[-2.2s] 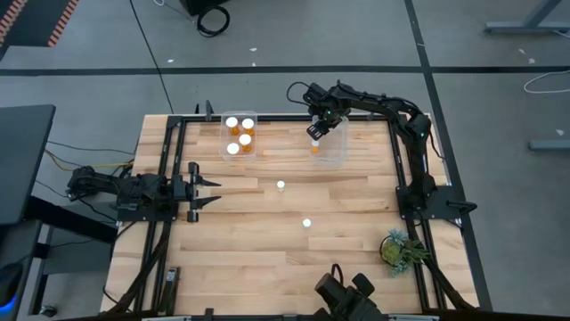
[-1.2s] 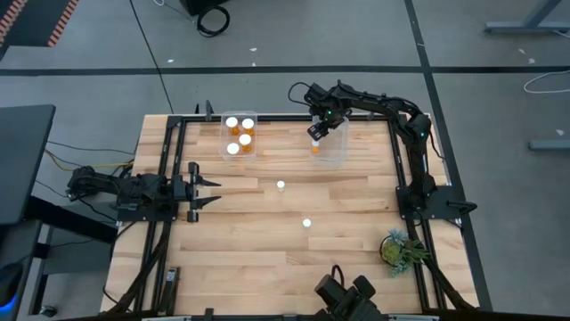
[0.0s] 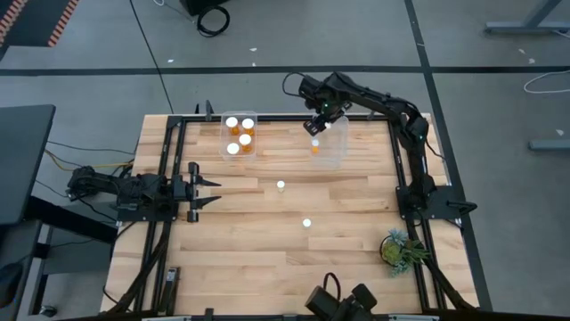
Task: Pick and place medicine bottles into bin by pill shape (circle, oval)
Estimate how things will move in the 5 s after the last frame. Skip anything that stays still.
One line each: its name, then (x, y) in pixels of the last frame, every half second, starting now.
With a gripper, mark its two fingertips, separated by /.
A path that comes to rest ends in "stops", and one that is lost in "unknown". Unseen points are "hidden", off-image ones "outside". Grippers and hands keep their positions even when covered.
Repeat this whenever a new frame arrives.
robot's right gripper: (321, 131)/(330, 124) (314, 129)/(323, 122) (309, 138)/(317, 130) (304, 147)/(311, 138) (295, 157)/(302, 146) (290, 168)/(296, 157) (288, 185)/(294, 173) (289, 203)/(294, 190) (290, 213)/(295, 200) (294, 220)/(299, 207) (296, 224)/(301, 211)

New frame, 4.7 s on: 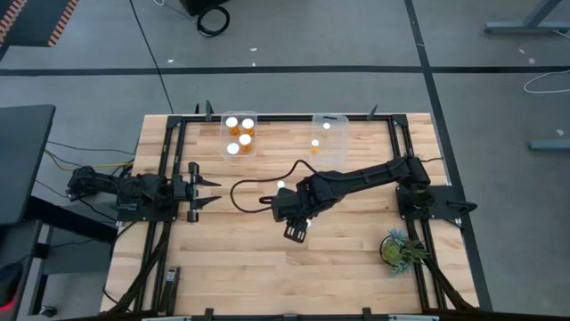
robot's right gripper: (295, 222)/(300, 209) (297, 226)/(302, 212) (305, 227)/(310, 214) (307, 230)/(312, 218) (308, 229)/(313, 217) (307, 230)/(312, 217) (307, 230)/(312, 218) stops

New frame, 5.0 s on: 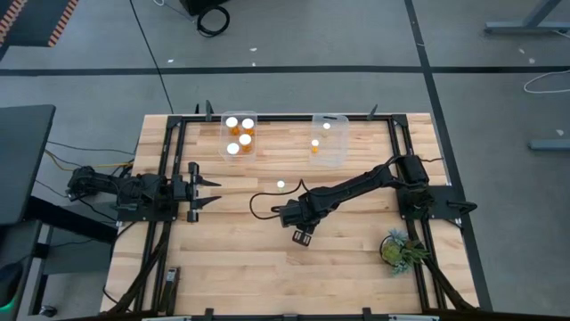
robot's right gripper: (306, 227)/(308, 220) (306, 226)/(309, 220) (307, 221)/(309, 215) (307, 212)/(310, 205) (308, 206)/(311, 200) (309, 197)/(312, 191) (314, 189)/(317, 182) (314, 179)/(317, 173) (316, 167)/(320, 161) (319, 157)/(322, 151) (322, 149)/(326, 144)

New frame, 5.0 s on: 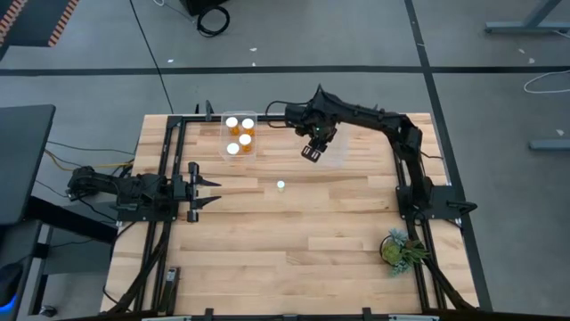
robot's right gripper: (322, 149)/(326, 144) (326, 140)/(330, 135) (330, 135)/(334, 130) (332, 132)/(337, 127) (334, 136)/(338, 131) (332, 140)/(337, 136) (334, 149)/(338, 145) (329, 155)/(333, 151) stops

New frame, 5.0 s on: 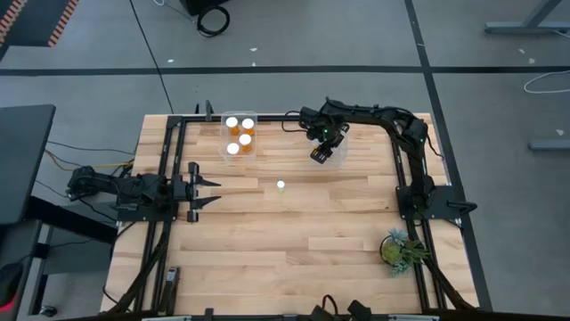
robot's right gripper: (328, 157)/(333, 150) (324, 145)/(330, 139) (324, 147)/(330, 139) (320, 152)/(326, 143) (310, 160)/(315, 151) (304, 166)/(308, 157) (292, 180)/(294, 170) (287, 191)/(289, 180) (276, 197)/(278, 186) (269, 194)/(271, 184) (272, 188)/(273, 178)

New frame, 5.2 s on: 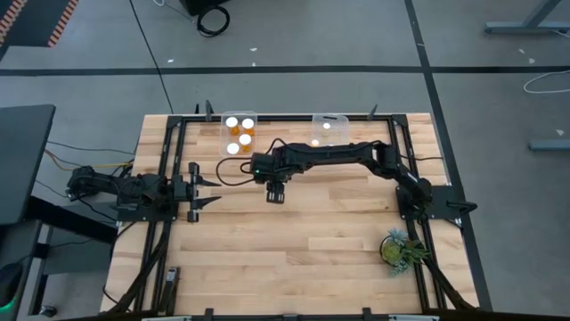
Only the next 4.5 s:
robot's right gripper: (272, 187)/(273, 177) (275, 189)/(276, 177) (279, 193)/(281, 180) (279, 190)/(281, 182) (281, 189)/(282, 183) (282, 180)/(284, 174) (283, 166)/(286, 160) (292, 157)/(295, 150) (302, 149)/(305, 143) (312, 138)/(316, 133)

